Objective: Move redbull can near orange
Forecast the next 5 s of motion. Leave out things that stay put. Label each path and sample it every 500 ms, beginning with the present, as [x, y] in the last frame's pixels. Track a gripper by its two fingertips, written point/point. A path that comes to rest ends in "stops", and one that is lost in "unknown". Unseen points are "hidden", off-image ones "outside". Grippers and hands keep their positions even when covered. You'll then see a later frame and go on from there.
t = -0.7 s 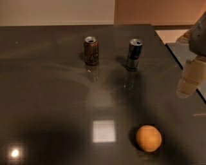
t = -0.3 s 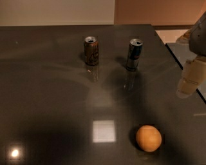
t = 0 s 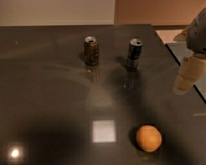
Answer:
Red Bull can: [134, 55] [134, 55] [134, 55] [134, 55] [134, 55] [134, 55] [134, 55] [136, 54] [143, 53] [153, 58] [164, 73]
robot gripper: [179, 92]/[175, 39] [163, 79]/[163, 32] [149, 66]/[153, 28] [139, 58]/[146, 27] [135, 58]/[142, 32] [133, 58]/[138, 38] [133, 55]/[135, 42] [135, 53]/[137, 43] [143, 52]/[145, 41] [154, 58]/[156, 44] [165, 74]/[166, 57]

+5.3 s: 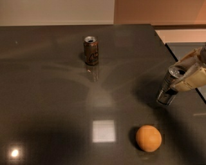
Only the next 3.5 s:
Red Bull can: [171, 85] [183, 100] [187, 110] [188, 116] [185, 117] [183, 121] [181, 122] [180, 122]
robot gripper: [173, 87]/[172, 68] [185, 103]/[182, 81] [192, 114]/[187, 91] [194, 120]/[186, 97] [190, 121]/[182, 99] [187, 126]/[179, 104] [185, 127]/[177, 105] [183, 126]/[176, 104]

